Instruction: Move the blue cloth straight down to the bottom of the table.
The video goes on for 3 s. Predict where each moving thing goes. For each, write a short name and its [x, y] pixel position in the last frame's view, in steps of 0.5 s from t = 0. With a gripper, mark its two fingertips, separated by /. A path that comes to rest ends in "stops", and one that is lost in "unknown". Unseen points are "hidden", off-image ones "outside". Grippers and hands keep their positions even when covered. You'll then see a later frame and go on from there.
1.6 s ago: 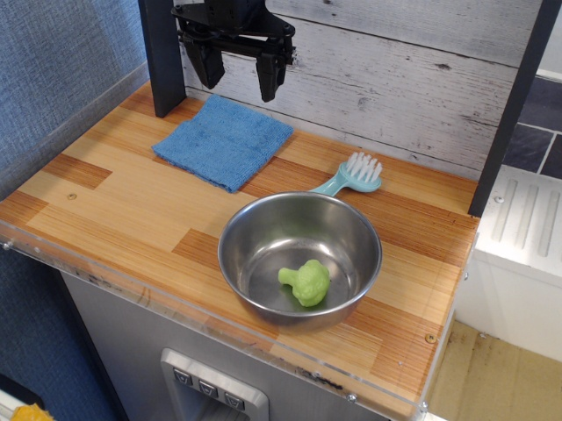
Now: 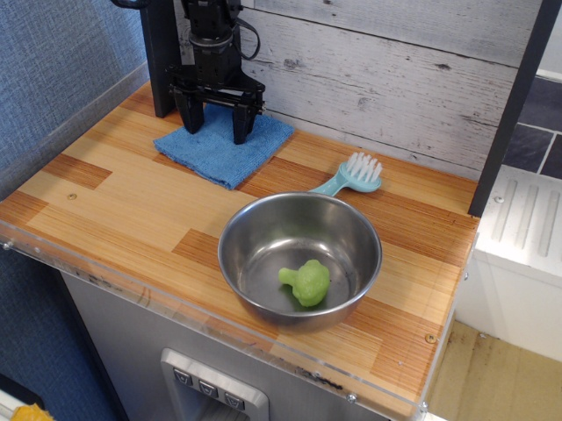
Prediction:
blue cloth: [224, 141] [208, 155] [179, 182] [152, 210] [139, 225] stops
black robot gripper: [193, 132]/[240, 144] [176, 146]/[223, 157] [146, 170]/[195, 183] [116, 193]/[168, 207] [104, 200]/[159, 214] [110, 180]/[165, 192] [100, 142]/[158, 153]

